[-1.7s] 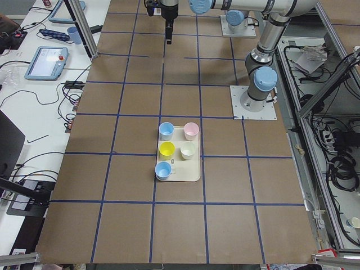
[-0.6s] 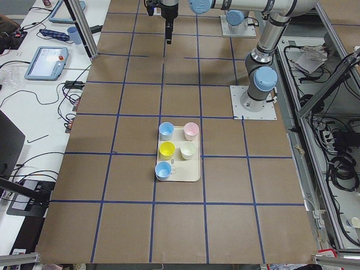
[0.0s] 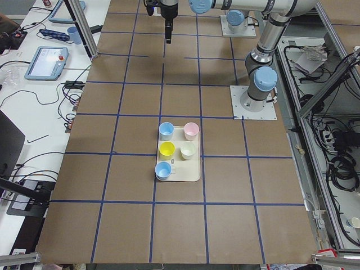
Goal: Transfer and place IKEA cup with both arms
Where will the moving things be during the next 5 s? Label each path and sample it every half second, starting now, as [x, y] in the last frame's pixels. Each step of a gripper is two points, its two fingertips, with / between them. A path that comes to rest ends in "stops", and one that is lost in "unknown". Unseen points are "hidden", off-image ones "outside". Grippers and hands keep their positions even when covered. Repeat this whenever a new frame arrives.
robot's left gripper: [169, 44]/[170, 32] [170, 43]/[171, 30] [172, 42]/[172, 25] [171, 28]/[170, 9] [169, 24]/[169, 7] [171, 15]/outside [172, 12]/outside [175, 8]/outside [178, 4]/outside outside outside

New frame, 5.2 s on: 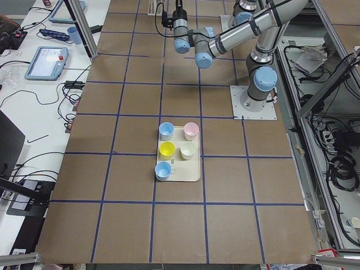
grey cup: hidden hidden hidden hidden [170, 31] [177, 50] [184, 72] [192, 95] [198, 119] [204, 148] hidden
robot's left gripper: outside outside outside [176, 2]/[176, 1] [171, 30]/[171, 30] [173, 60]/[173, 60] [181, 76]/[181, 75] [191, 100]/[191, 99] [199, 129]/[199, 129] [202, 152]/[202, 151] [199, 169]/[199, 169]

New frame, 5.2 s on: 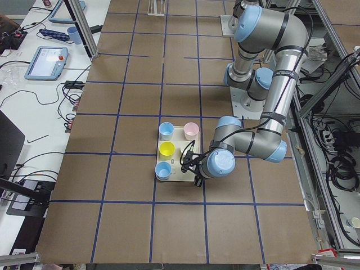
robot's left gripper: [196, 173]/[197, 172] [187, 175]/[187, 174] [185, 175]/[185, 175] [185, 176]/[185, 175] [185, 177]/[185, 176] [183, 182]/[187, 171] [181, 182]/[186, 168] [172, 165]/[179, 148] [166, 130]/[173, 113] [165, 77]/[168, 62] [174, 47]/[173, 35]

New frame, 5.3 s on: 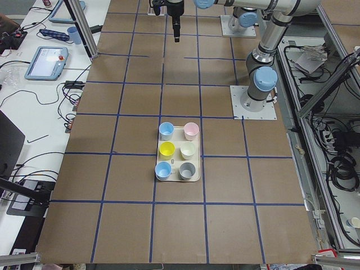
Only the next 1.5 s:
robot's left gripper: [177, 43]/[176, 32] [171, 42]/[170, 30] [168, 43]/[168, 32] [168, 43]/[168, 32]

